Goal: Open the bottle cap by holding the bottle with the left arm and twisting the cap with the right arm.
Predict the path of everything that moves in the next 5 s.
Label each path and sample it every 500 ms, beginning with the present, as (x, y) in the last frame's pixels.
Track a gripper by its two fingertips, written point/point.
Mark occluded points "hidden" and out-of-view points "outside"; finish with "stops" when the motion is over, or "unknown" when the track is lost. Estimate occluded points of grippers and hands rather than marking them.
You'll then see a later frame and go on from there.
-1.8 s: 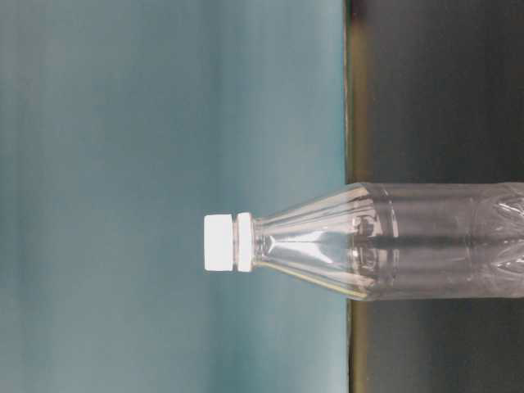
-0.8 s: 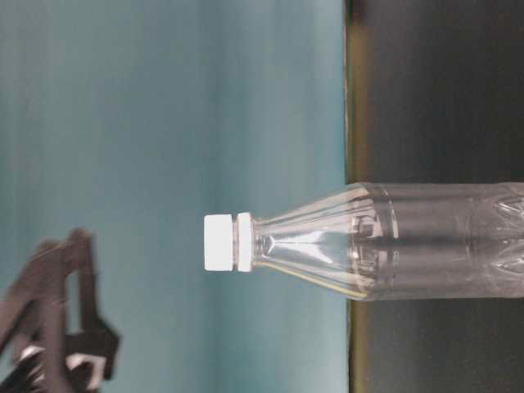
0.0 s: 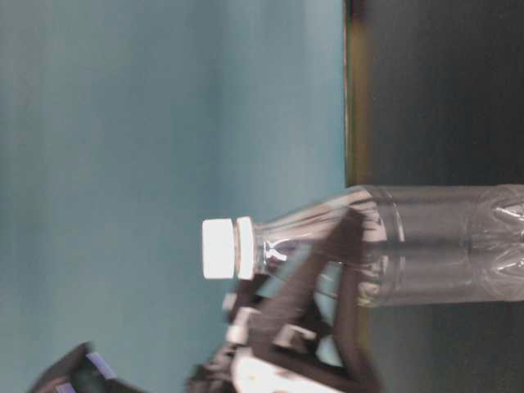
left gripper: outside outside outside outside (113, 126)/(151, 84) (157, 225)/(190, 150) (190, 290)/(218, 195) (208, 285)/(227, 208) (219, 258)/(228, 219) (221, 243)/(226, 236) (224, 229)/(224, 254)
right gripper: (357, 210)/(316, 241) (479, 217)/(422, 237) (492, 216)/(434, 224) (493, 213)/(438, 219) (494, 210)/(443, 214) (494, 210)/(444, 214) (495, 211)/(445, 215) stops

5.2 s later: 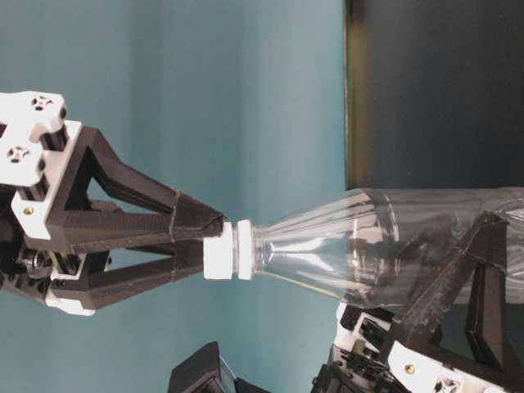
left gripper: (224, 223)/(223, 260) (225, 226)/(222, 260) (227, 225)/(221, 262) (198, 230)/(193, 238) (143, 282)/(167, 214) (178, 281)/(197, 202) (227, 262)/(232, 205) (234, 254)/(237, 220) (234, 237)/(231, 240) (236, 222)/(230, 253) (242, 219)/(232, 256)

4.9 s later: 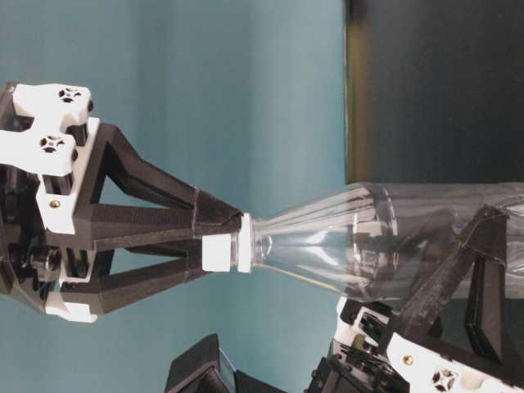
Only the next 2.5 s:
white bottle cap: (217, 243) (215, 235) (216, 239) (217, 233) (215, 234) (206, 235)
left gripper: (242, 219)/(232, 257) (242, 214)/(230, 248) (259, 205)/(237, 243) (203, 190)/(204, 207) (143, 163)/(146, 156) (127, 81)/(133, 75)
right gripper: (497, 208)/(447, 212) (494, 204)/(445, 210) (498, 200)/(447, 207) (507, 197)/(450, 208) (522, 196)/(448, 222) (522, 211)/(447, 235)

